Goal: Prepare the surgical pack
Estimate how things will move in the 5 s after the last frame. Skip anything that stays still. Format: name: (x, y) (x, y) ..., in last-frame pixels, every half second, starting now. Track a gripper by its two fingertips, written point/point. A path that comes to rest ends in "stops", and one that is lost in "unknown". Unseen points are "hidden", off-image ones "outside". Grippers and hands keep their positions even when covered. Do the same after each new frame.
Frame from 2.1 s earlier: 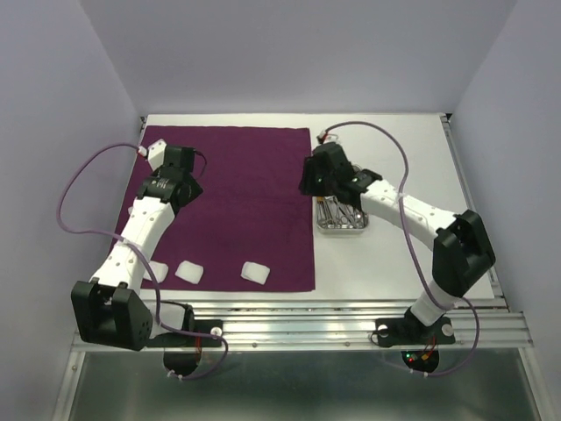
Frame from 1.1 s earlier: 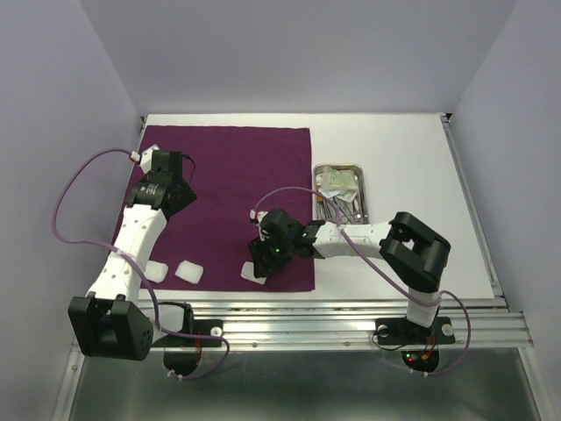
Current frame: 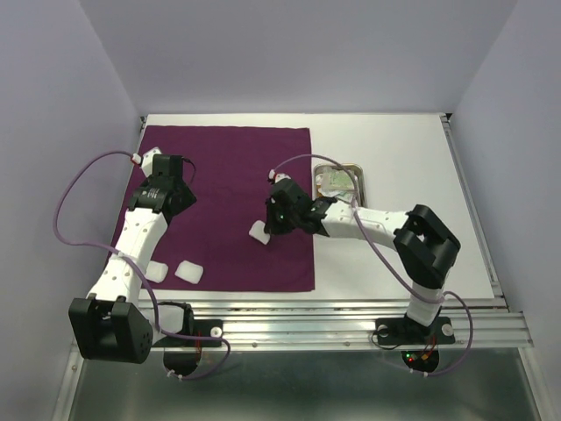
white gauze pad: (260, 232) (273, 221) (278, 226) (278, 226) (278, 226) (278, 226) (278, 226) (278, 226) hidden hidden (278, 226)
white gauze pad: (189, 272) (189, 272) (189, 272) (189, 272) (189, 272) (189, 272) (189, 272) (194, 269) (199, 258) (230, 234) (257, 220)
left gripper: (178, 214)/(164, 201) (178, 214)/(164, 201) (177, 212)/(163, 199) (166, 210)/(152, 197) (155, 199)/(140, 185) (155, 202)/(140, 188) (155, 204)/(140, 190) stops
right gripper: (266, 232)/(268, 233) (277, 219)/(280, 222) (275, 222)/(288, 230) (229, 236)/(236, 241) (194, 270)/(205, 272) (186, 271)/(198, 271) (188, 270)/(196, 270) (197, 265)/(199, 266) (202, 254)/(205, 255) (234, 230)/(237, 232) (262, 217)/(265, 219)

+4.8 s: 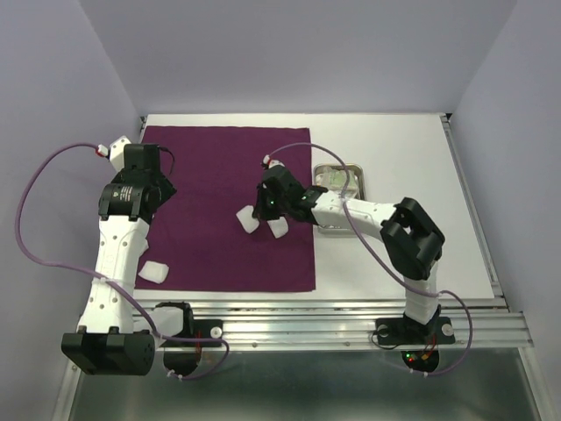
white gauze pad: (248, 219) (268, 221) (275, 221) (276, 223) stops
left gripper: (158, 205)/(143, 191) (158, 205)/(143, 191) (158, 205)/(143, 191) (159, 206)/(144, 192) (160, 208)/(145, 194) (160, 209)/(145, 195) (164, 216)/(150, 203) (161, 229)/(147, 217) (159, 208)/(145, 198) stops
right gripper: (253, 216)/(256, 218) (273, 218)/(276, 220) (279, 217)/(282, 219) (280, 219)/(284, 220) (279, 221)/(286, 222) (277, 222)/(288, 223) (274, 212)/(283, 215) (273, 211)/(282, 214) stops

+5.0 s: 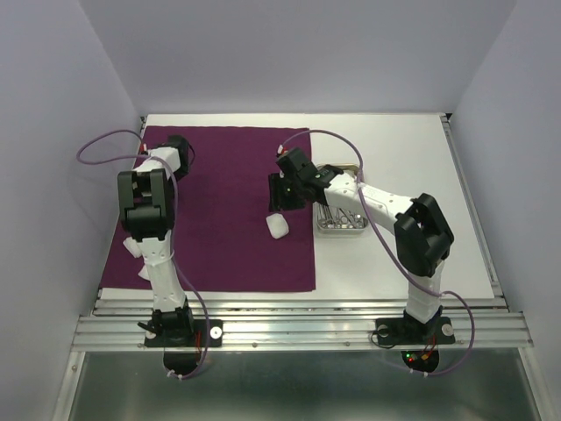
left gripper: (158, 208)/(145, 199) (155, 210)/(143, 203) (148, 210)/(144, 206) (151, 208)/(146, 204) (164, 208)/(154, 200) (177, 204)/(165, 194) (177, 193)/(163, 184) (170, 202)/(156, 193) (166, 208)/(152, 199) (162, 209)/(150, 201) (158, 209)/(150, 203)
right gripper: (270, 210)/(279, 211) (269, 211)/(278, 213) (269, 211)/(278, 213) (256, 205)/(266, 207) (267, 202)/(276, 204) (276, 199)/(286, 201) stops

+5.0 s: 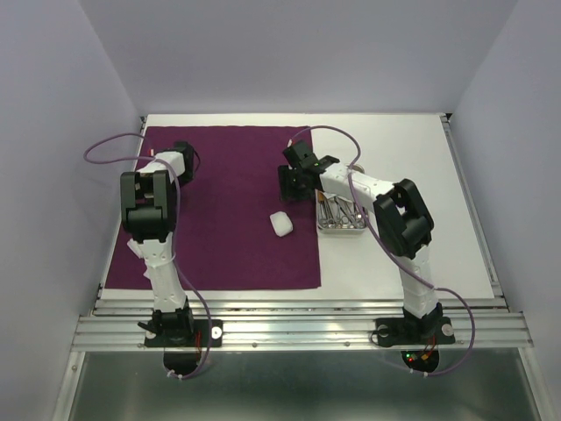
left gripper: (158, 209)/(150, 203) (153, 208)/(150, 205) (153, 209)/(149, 206) (181, 203)/(177, 200) (209, 196)/(205, 194) (215, 196)/(211, 193) (207, 200)/(201, 196) (199, 204)/(192, 199) (192, 208)/(183, 202) (184, 212)/(173, 205) (176, 216)/(164, 208)
right gripper: (280, 199)/(290, 201) (281, 199)/(291, 201) (280, 200)/(290, 202) (284, 203)/(293, 204) (287, 205)/(297, 207) (287, 207)/(297, 208) (285, 208)/(295, 209) (283, 209)/(292, 210) (281, 210)/(290, 211) (278, 211)/(288, 212) (276, 212)/(286, 213)

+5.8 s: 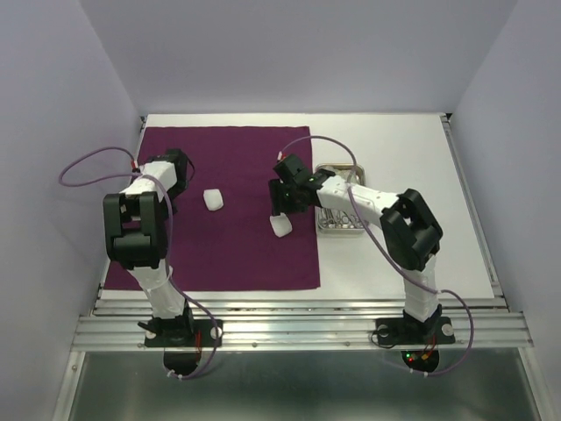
white gauze pad: hidden hidden hidden hidden hidden (173, 213) (186, 208) (199, 202) (210, 197) stops
left gripper: (163, 222)/(149, 213) (153, 241)/(140, 232) (149, 241)/(141, 236) (146, 241)/(142, 239) (146, 240)/(142, 238) (181, 208)/(178, 205) (194, 203)/(191, 201) (207, 199)/(204, 196) (218, 195)/(215, 192) (207, 193)/(200, 188) (196, 192)/(185, 185)
right gripper: (273, 214)/(282, 215) (277, 210)/(287, 210) (277, 210)/(286, 211) (276, 210)/(286, 211) (276, 212)/(286, 212) (292, 205)/(301, 206) (297, 205)/(306, 206) (302, 205)/(311, 206) (307, 204)/(316, 205) (303, 207)/(312, 208) (300, 209)/(309, 211)

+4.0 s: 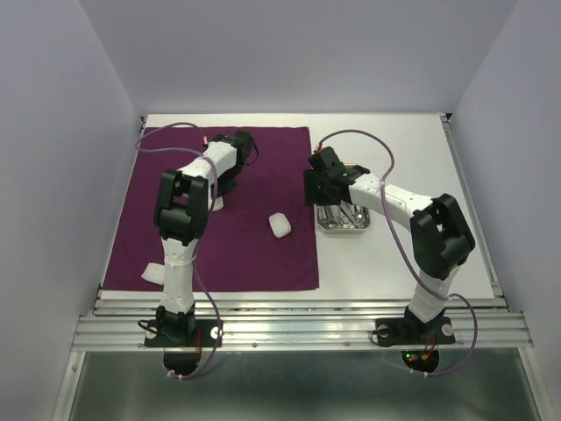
left gripper: (218, 195)/(215, 192) (207, 193)/(200, 188) (196, 192)/(185, 185) (185, 197)/(172, 188) (178, 228)/(164, 219) (172, 253)/(158, 244) (169, 258)/(155, 249) (163, 259)/(149, 250) (161, 261)/(147, 252) (163, 264)/(150, 256) (161, 266)/(150, 259)
right gripper: (307, 204)/(316, 205) (303, 207)/(312, 208) (300, 209)/(309, 211) (296, 212)/(305, 213) (289, 212)/(298, 214) (283, 213)/(291, 214) (281, 213)/(289, 215) stops

